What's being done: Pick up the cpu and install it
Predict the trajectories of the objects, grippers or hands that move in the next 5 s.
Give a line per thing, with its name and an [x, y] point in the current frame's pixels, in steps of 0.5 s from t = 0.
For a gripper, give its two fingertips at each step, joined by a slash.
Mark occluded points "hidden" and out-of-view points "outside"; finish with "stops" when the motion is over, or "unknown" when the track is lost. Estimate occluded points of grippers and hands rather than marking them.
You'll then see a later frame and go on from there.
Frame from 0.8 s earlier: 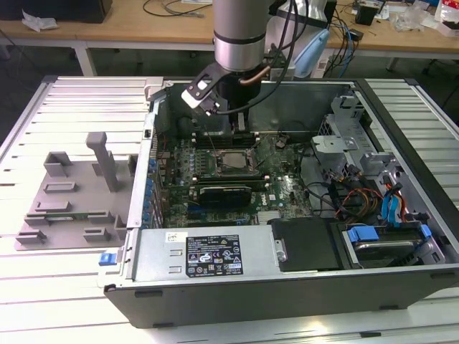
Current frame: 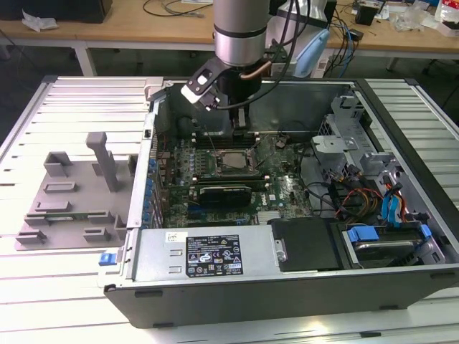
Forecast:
gripper: [237, 141]/[237, 141] [238, 138]/[238, 138] [238, 136]/[238, 136] [241, 136]/[240, 136] [246, 136]/[246, 135] [253, 135]/[253, 135] [261, 135]/[261, 135] [271, 135]/[271, 135] [283, 135]/[283, 135] [284, 136]/[284, 135] [283, 139]/[283, 139]

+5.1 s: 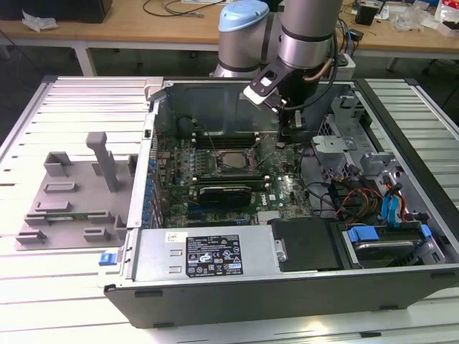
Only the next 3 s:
metal CPU socket load plate: [262, 150] [262, 150] [261, 150] [258, 150] [255, 150] [252, 150] [250, 150]
gripper: [283, 140]/[283, 140] [283, 142]/[282, 142] [281, 145]/[281, 145] [280, 147]/[280, 147] [277, 147]/[277, 147] [271, 147]/[271, 147] [257, 147]/[257, 147]

